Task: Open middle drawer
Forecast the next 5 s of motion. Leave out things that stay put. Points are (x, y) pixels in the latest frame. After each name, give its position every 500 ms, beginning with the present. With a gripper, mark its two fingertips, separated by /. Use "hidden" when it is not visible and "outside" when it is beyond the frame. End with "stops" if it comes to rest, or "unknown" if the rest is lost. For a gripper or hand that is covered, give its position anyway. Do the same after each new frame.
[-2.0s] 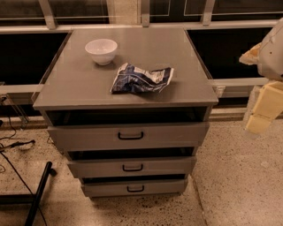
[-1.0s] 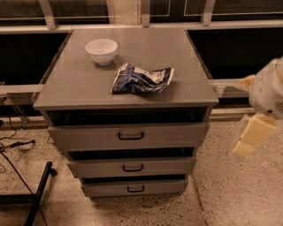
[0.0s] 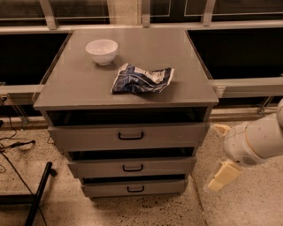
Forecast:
robot gripper: (212, 126)/(208, 190) (208, 131)/(203, 193) (202, 139)/(194, 199) (193, 146)/(182, 203) (183, 151)/(170, 206) (169, 155)/(164, 208) (165, 156)/(163, 209) (164, 158)/(163, 209) (163, 157)/(164, 206) (163, 154)/(163, 202) (159, 151)/(160, 196)

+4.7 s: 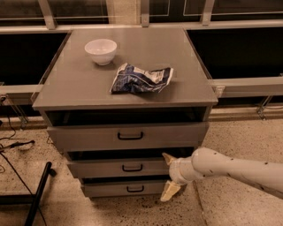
grey drawer with black handle: (132, 165) (132, 165) (132, 165) (132, 165) (132, 165) (132, 165) (132, 166) (132, 167) (132, 170) (132, 172) (132, 175)
robot gripper: (163, 154)/(162, 200) (157, 150)/(159, 194) (155, 149)/(157, 192) (154, 150)/(156, 192) (155, 152)/(157, 194) (157, 153)/(159, 196) (158, 155)/(161, 199) (159, 156)/(162, 201) (161, 161)/(165, 206) (162, 167)/(169, 213) (165, 173)/(172, 221)

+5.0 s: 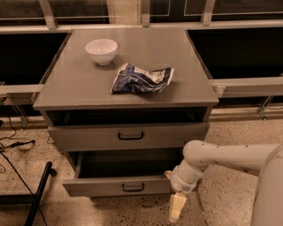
grey drawer with black handle: (132, 175) (132, 178) (132, 179) (132, 179) (132, 179) (132, 179) (132, 179) (132, 180) (132, 182) (132, 183) (132, 186)
robot gripper: (165, 173)/(172, 221) (167, 178)/(175, 224) (165, 176)/(174, 223) (163, 171)/(172, 218) (161, 166)/(169, 214) (163, 168)/(171, 214) (165, 172)/(173, 218) (166, 175)/(174, 220) (166, 177)/(175, 223) (167, 180)/(176, 224) (169, 189)/(179, 224)

